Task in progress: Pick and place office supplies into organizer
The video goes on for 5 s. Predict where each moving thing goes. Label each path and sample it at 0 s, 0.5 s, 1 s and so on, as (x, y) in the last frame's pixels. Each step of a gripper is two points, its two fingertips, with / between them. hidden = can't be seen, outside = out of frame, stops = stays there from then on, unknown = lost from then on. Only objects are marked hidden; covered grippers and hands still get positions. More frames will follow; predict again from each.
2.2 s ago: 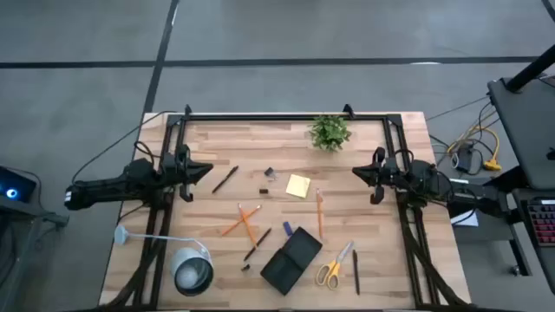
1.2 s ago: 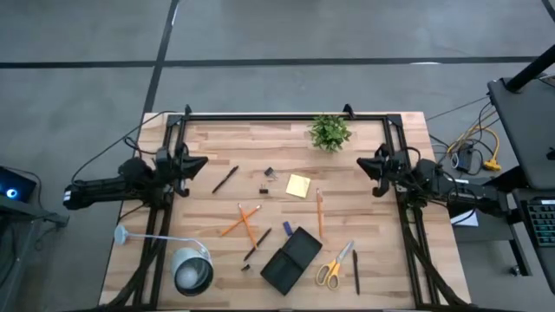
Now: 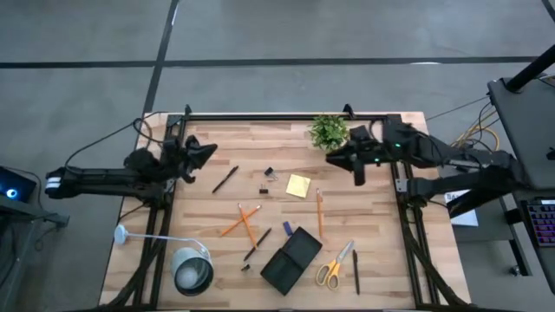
robot's right gripper: (322, 161)/(322, 158) (293, 186)/(292, 180) (272, 195)/(271, 187) (263, 194)/(263, 185) (264, 187)/(264, 178) (263, 188)/(264, 180) (260, 188)/(261, 180) (261, 191)/(262, 185) (260, 187)/(260, 187) (257, 182)/(257, 182) (261, 177)/(261, 177)

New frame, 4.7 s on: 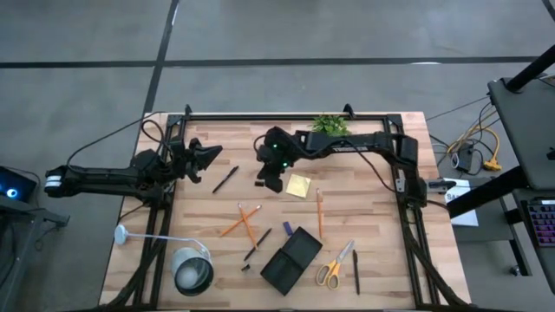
black binder clip: (259, 183) (267, 196) (273, 220) (277, 231) hidden hidden hidden hidden hidden hidden hidden
robot's left gripper: (222, 147)/(222, 147) (221, 147)/(221, 147) (222, 147)/(222, 147) (223, 150)/(223, 150) (225, 152)/(225, 152) (225, 152)/(225, 152) (228, 154)/(228, 154) (229, 155)/(229, 155) (229, 156)/(229, 156) (229, 155)/(229, 155) (233, 158)/(233, 158)
robot's right gripper: (257, 178)/(257, 178) (264, 186)/(264, 186) (273, 221)/(273, 221) (280, 235)/(280, 235) (292, 264)/(292, 263) (295, 275)/(296, 275) (286, 276)/(286, 276) (285, 275)/(285, 275) (285, 276)/(286, 274) (281, 273)/(284, 267) (288, 258)/(291, 251)

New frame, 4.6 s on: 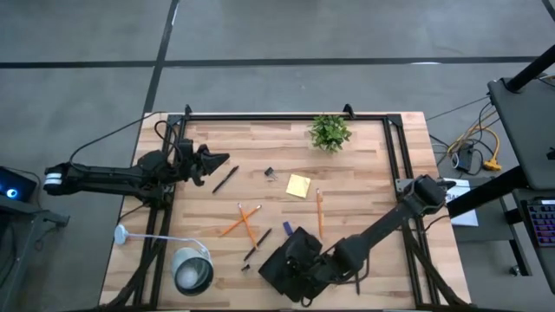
robot's left gripper: (229, 155)/(229, 155) (234, 158)/(234, 158) (235, 163)/(235, 163) (245, 191)/(245, 191) (258, 190)/(256, 197) (264, 207)/(261, 213) (252, 231)/(248, 237) stops
robot's right gripper: (282, 269)/(285, 262) (287, 253)/(290, 246) (281, 226)/(284, 220) (282, 223)/(286, 217) (286, 231)/(289, 225) (302, 211)/(305, 204) (311, 209)/(314, 202) stops

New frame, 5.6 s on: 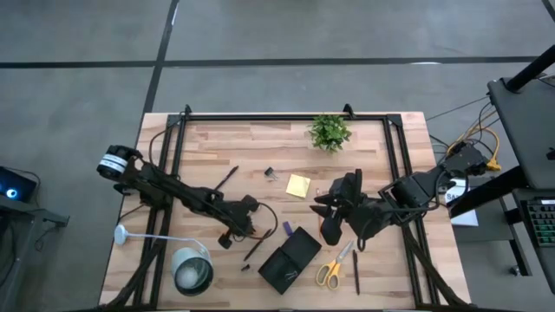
orange pencil: (245, 232) (251, 232) (261, 243) (272, 253) (280, 261) stops
robot's left gripper: (255, 232)/(255, 232) (267, 205)/(267, 206) (274, 207)/(274, 207) (284, 242)/(284, 243) (293, 258)/(292, 259) (293, 261)/(293, 262) (294, 259)/(294, 260) (295, 254)/(293, 262) (292, 245)/(288, 254) (280, 221)/(278, 232) (255, 187)/(257, 199)
robot's right gripper: (310, 207)/(314, 201) (315, 197)/(319, 192) (317, 197)/(320, 192) (329, 189)/(333, 185) (336, 172)/(339, 169) (331, 179)/(334, 176) (329, 180)/(332, 177) (328, 180)/(331, 177) (328, 180)/(331, 177) (334, 208)/(337, 206) (352, 246)/(359, 244)

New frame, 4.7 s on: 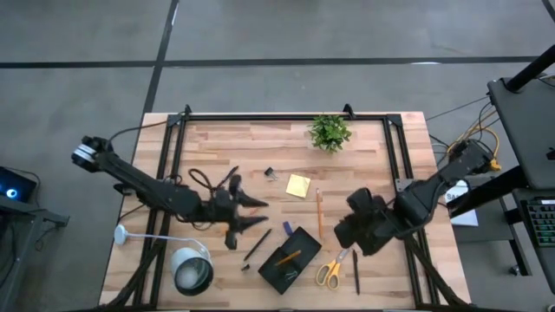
black pen: (356, 272) (356, 272) hidden hidden hidden hidden hidden hidden (349, 270) (340, 267) (323, 253)
robot's left gripper: (268, 204)/(268, 215) (252, 186)/(253, 197) (253, 187)/(254, 198) (253, 188)/(254, 199) (256, 190)/(257, 201) (256, 189)/(257, 200) (256, 188)/(258, 199) (257, 186)/(258, 197) (258, 181)/(260, 191) (259, 182)/(261, 192) (260, 186)/(261, 196)
robot's right gripper: (341, 224)/(345, 221) (353, 257)/(363, 255) (348, 275)/(357, 272) (347, 281)/(356, 278) (353, 279)/(362, 276) (352, 281)/(361, 279) (354, 283)/(360, 281) (356, 282)/(357, 282) (357, 280)/(358, 280) (343, 279)/(344, 279) (322, 266)/(322, 265)

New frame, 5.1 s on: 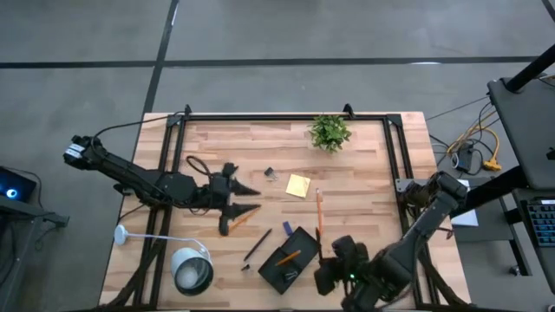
black pen: (320, 250) (296, 229) (280, 218) (270, 211) (267, 208) (265, 208) (266, 213) (273, 237) (277, 254) (280, 259) (281, 262)
robot's left gripper: (261, 195)/(260, 205) (264, 194)/(262, 200) (265, 192)/(264, 198) (269, 195)/(268, 201) (269, 197)/(269, 198) (266, 195)/(265, 196) (269, 203)/(269, 205) (279, 232)/(279, 234) (282, 248)/(282, 250) (285, 253)/(284, 254) (286, 251)/(284, 255)
robot's right gripper: (319, 259)/(319, 259) (297, 234)/(297, 233) (276, 221)/(277, 221) (268, 214)/(268, 213) (266, 216)/(267, 215) (269, 226)/(272, 222) (303, 234)/(311, 227) (317, 234)/(326, 228) stops

